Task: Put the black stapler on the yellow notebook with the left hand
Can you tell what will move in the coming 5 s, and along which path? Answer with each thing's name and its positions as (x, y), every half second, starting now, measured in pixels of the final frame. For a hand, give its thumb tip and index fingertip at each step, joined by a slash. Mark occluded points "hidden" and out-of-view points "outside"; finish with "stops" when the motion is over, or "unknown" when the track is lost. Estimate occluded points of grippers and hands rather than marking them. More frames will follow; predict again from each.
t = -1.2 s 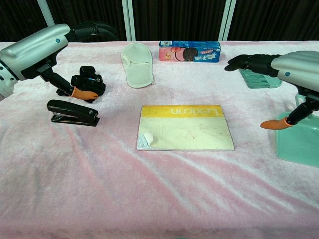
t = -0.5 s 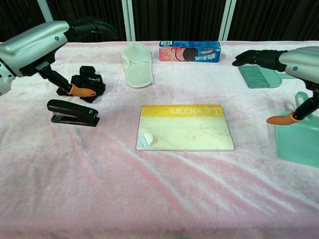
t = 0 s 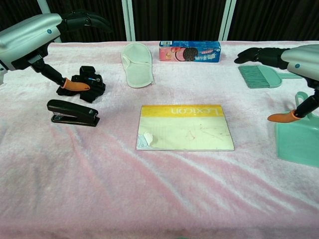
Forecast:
black stapler: (73, 113) (73, 113) (73, 113) (73, 113) (74, 112) (86, 96) (100, 76) (148, 89) (177, 109) (180, 109) (184, 113)
left robot hand: (90, 88)/(111, 32) (54, 76)/(78, 24) (8, 92)/(36, 54) (32, 114)/(57, 87) (61, 115)/(69, 100) (79, 97)/(82, 85) (95, 76)/(96, 63) (143, 90)/(143, 77) (176, 110)/(172, 99) (179, 111)/(175, 99) (179, 117)/(182, 97)
right robot hand: (268, 118)/(234, 62) (306, 106)/(278, 47) outside outside outside outside outside outside outside outside outside

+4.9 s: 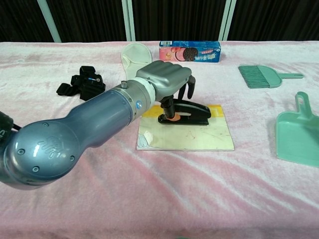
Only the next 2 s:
left robot hand: (180, 118)/(179, 101) (176, 116)/(192, 81) outside outside outside

